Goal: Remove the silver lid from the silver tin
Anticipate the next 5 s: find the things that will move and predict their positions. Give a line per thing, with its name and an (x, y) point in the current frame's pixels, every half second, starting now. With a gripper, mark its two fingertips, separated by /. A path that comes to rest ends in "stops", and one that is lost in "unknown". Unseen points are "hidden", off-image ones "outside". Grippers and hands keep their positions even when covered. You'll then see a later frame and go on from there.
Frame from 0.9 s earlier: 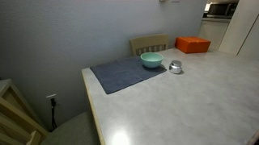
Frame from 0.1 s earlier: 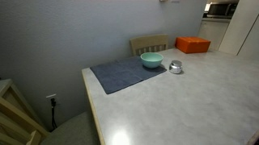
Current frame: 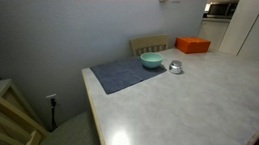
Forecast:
gripper: outside outside (220, 12)/(210, 13) (205, 31)/(195, 33) (202, 40)/(192, 42) (192, 39)/(182, 41) (186, 53)/(177, 56) (181, 56)/(172, 60) (182, 56)/(172, 59) (181, 59)/(171, 62) (181, 62)/(171, 65)

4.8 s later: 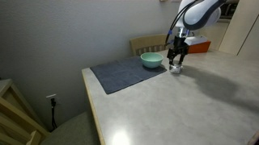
silver lid: (176, 63) (176, 63) (176, 63) (176, 59) (182, 53) (193, 48) (187, 54) (180, 60) (179, 62) stops
gripper: (180, 61)/(171, 64) (181, 63)/(171, 66) (179, 64)/(172, 66) (179, 62)/(172, 64) (186, 50)/(177, 51) (197, 49)/(188, 49) (191, 56)/(183, 56) (184, 60)/(176, 59) (182, 62)/(174, 62) (184, 62)/(174, 62) (183, 58)/(172, 58)

